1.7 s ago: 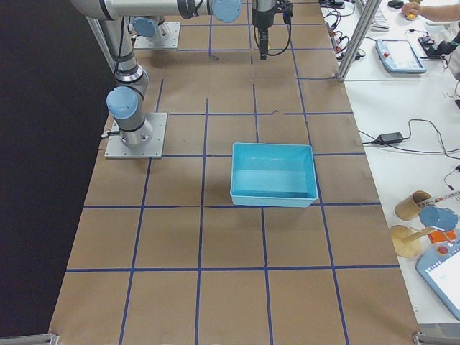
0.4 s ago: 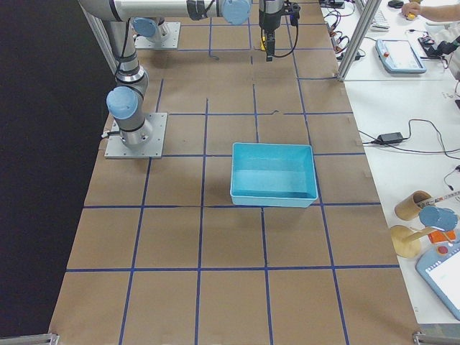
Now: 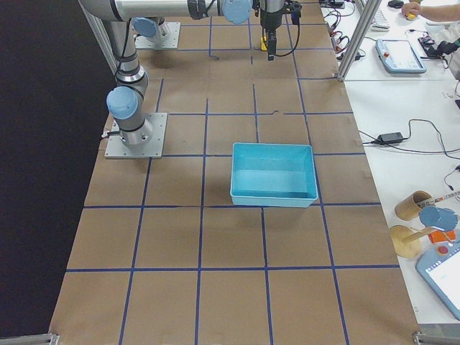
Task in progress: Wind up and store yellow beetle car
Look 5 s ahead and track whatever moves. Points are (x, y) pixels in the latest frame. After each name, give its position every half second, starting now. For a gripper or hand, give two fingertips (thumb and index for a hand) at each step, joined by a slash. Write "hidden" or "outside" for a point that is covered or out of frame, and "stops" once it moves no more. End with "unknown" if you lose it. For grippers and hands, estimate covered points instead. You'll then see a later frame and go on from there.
robot's left gripper: (269, 11)/(256, 17) (275, 25)/(259, 26) (277, 35)/(262, 33) (275, 36)/(260, 35) (272, 40)/(258, 39) (272, 40)/(258, 40) (271, 41)/(258, 40) (268, 40)/(262, 40) (270, 39)/(264, 39) (269, 42)/(262, 42) (268, 44)/(262, 44)
robot's right gripper: (269, 45)/(270, 60) (270, 49)/(271, 64) (270, 50)/(271, 65) (270, 50)/(272, 65) (270, 50)/(272, 65) (271, 49)/(272, 64) (271, 50)/(273, 65) (272, 50)/(273, 65) (272, 51)/(273, 66) stops

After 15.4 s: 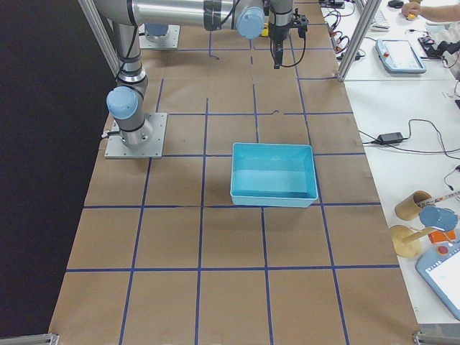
yellow beetle toy car: (264, 30) (264, 29) (266, 42) (270, 88) (274, 115) (277, 128) (281, 140) stops
human hand: (410, 13)/(403, 15) (410, 13)/(403, 15) (410, 13)/(403, 15) (410, 13)/(403, 15) (410, 14)/(404, 16) (411, 16)/(405, 18) (413, 18)/(406, 20) (411, 16)/(405, 18) (411, 16)/(406, 19) (413, 19)/(407, 21) (415, 21)/(409, 24)
robot's left gripper: (267, 28)/(261, 28) (266, 27)/(260, 27) (270, 25)/(258, 25) (271, 15)/(257, 18) (261, 1)/(256, 8) outside stops
robot's right gripper: (275, 53)/(276, 68) (275, 53)/(276, 69) (275, 54)/(276, 70) (275, 54)/(276, 70) (275, 55)/(276, 70) (275, 55)/(276, 70) (274, 58)/(280, 73) (273, 60)/(286, 73) (269, 80)/(287, 90) (272, 114)/(291, 120) (276, 133)/(295, 137)

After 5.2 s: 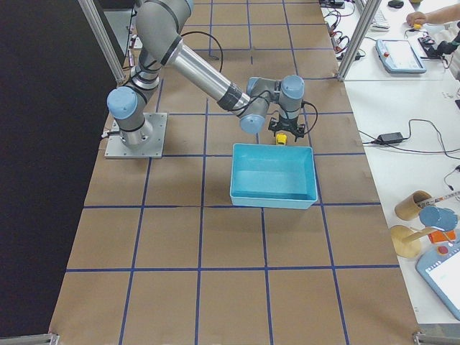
yellow beetle toy car: (281, 141) (281, 141) (284, 135) (287, 127) (287, 132) (283, 150) (271, 170) (269, 173) (267, 175) stops
human hand: (415, 22)/(410, 24) (410, 14)/(404, 16) stops
robot's right gripper: (276, 136)/(295, 141) (274, 140)/(293, 144) (279, 141)/(289, 144) (282, 128)/(292, 131) (287, 120)/(297, 123) (279, 148)/(289, 151) (267, 167)/(277, 169) (263, 172)/(274, 173) (261, 159)/(282, 165) (276, 121)/(295, 136) (285, 87)/(295, 104)

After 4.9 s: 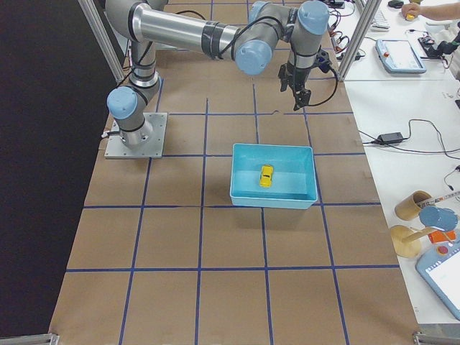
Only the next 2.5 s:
robot's right gripper: (283, 93)/(296, 110) (283, 67)/(287, 83) (266, 48)/(267, 62) (252, 51)/(253, 64) stops

